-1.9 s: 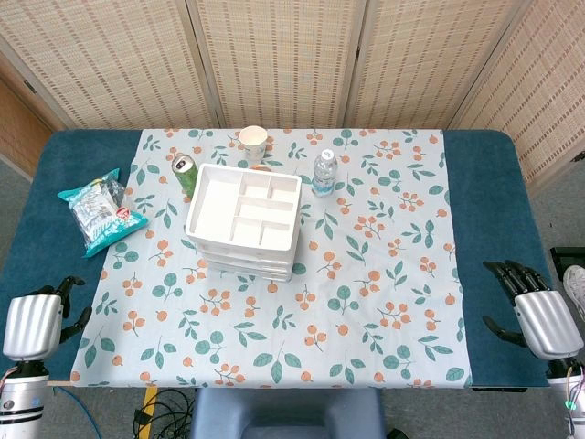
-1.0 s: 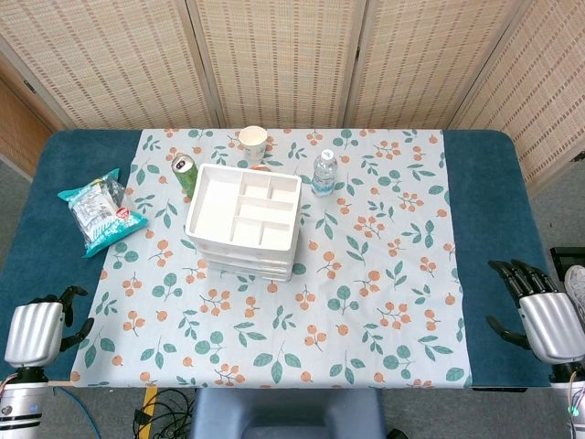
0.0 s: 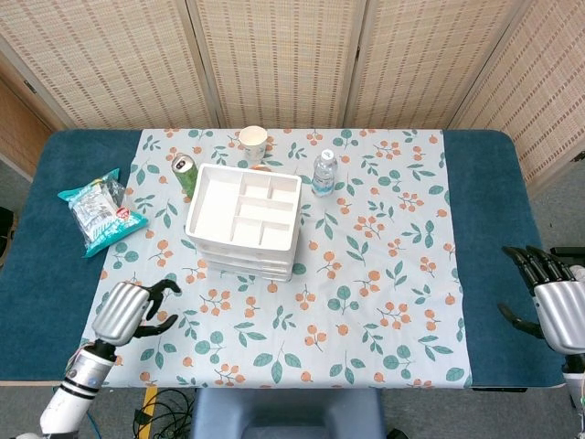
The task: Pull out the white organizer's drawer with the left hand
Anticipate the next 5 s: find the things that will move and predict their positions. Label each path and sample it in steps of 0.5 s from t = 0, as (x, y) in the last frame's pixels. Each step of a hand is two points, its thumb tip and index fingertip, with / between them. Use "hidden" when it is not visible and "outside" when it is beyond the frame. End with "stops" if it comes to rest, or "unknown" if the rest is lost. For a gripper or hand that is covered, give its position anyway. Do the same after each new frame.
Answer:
clear plastic drawer: (244, 240) (244, 240) (244, 240) (244, 240) (244, 240) (245, 239) (247, 240) (248, 242) (247, 247) stops
left robot hand: (175, 316)/(179, 292) (233, 308)/(246, 275) (246, 306)/(254, 261) (247, 301)/(251, 257) (249, 296)/(252, 256) (252, 293)/(258, 256) (257, 294)/(261, 257) (258, 294)/(263, 261) (256, 301)/(262, 267) (254, 308)/(261, 272) (243, 312)/(249, 270)
right robot hand: (499, 305)/(504, 248) (503, 305)/(508, 248) (506, 306)/(511, 249) (508, 306)/(514, 250) (510, 307)/(516, 251) (512, 308)/(520, 251) (514, 308)/(522, 252) (513, 308)/(521, 252) stops

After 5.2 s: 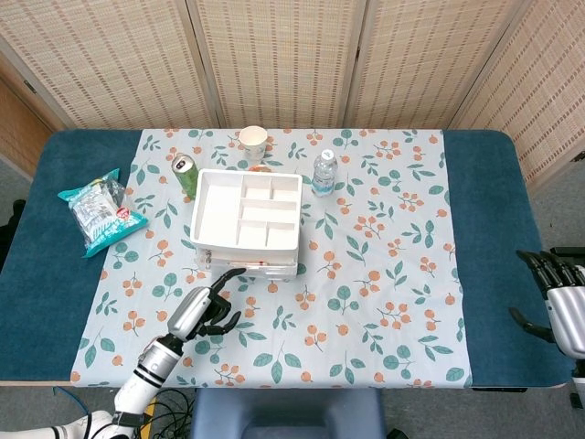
clear plastic drawer: (247, 252) (247, 252) (247, 252) (247, 252) (247, 257) (246, 263) (245, 272) (243, 280) stops
small black round cap: hidden hidden hidden hidden hidden (229, 262) (227, 268) (225, 275) stops
left robot hand: (239, 313)/(245, 270) (227, 306)/(233, 262) (225, 298)/(234, 258) (229, 295)/(241, 262) (230, 301)/(242, 273) (228, 311)/(241, 286) (226, 320)/(238, 299) (223, 327)/(236, 307) (222, 331)/(237, 301) (210, 324)/(225, 291) (213, 294)/(224, 281)
right robot hand: (510, 308)/(516, 252) (511, 309)/(518, 252) (513, 310)/(521, 253) (514, 310)/(522, 253) (514, 309)/(523, 253) (514, 310)/(522, 253) (513, 309)/(521, 253) (513, 309)/(521, 253) (514, 309)/(523, 253) (519, 303)/(529, 246) (521, 299)/(530, 242)

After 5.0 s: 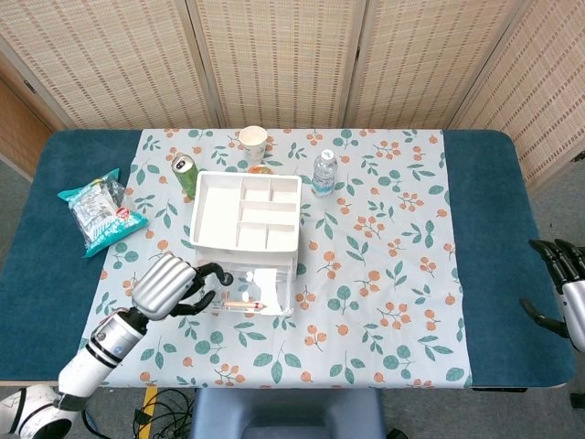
left robot hand: (213, 292)/(224, 280) (231, 294)/(247, 273) (230, 291)/(251, 270) (227, 289)/(250, 269) (224, 287)/(248, 269) (222, 286)/(244, 271) (221, 285)/(241, 273) stops
right robot hand: (521, 299)/(530, 241) (522, 300)/(532, 242) (523, 301)/(533, 243) (525, 302)/(535, 244) (526, 302)/(536, 245) (526, 303)/(536, 245) (526, 304)/(536, 245) (527, 304)/(538, 246) (529, 304)/(540, 246) stops

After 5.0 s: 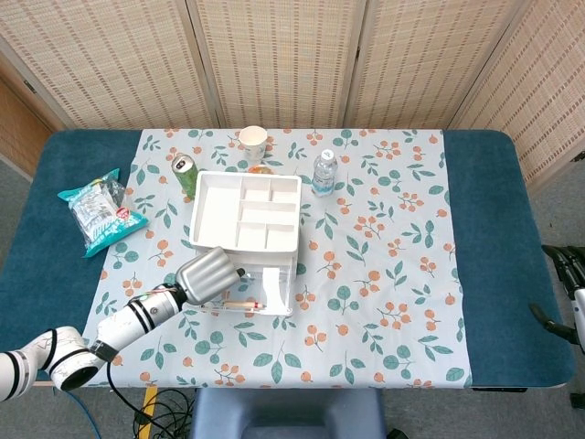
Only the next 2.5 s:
small black round cap: hidden hidden (179, 267) (152, 283) (160, 305) (167, 328)
left robot hand: (221, 285)/(239, 274) (221, 285)/(239, 273) (180, 278)/(196, 257) (146, 292)/(160, 267) (154, 313)/(167, 288) (155, 312)/(169, 280)
right robot hand: (530, 305)/(543, 246) (531, 305)/(544, 246) (524, 302)/(535, 244) (521, 299)/(532, 241) (521, 301)/(531, 243) (509, 311)/(513, 254)

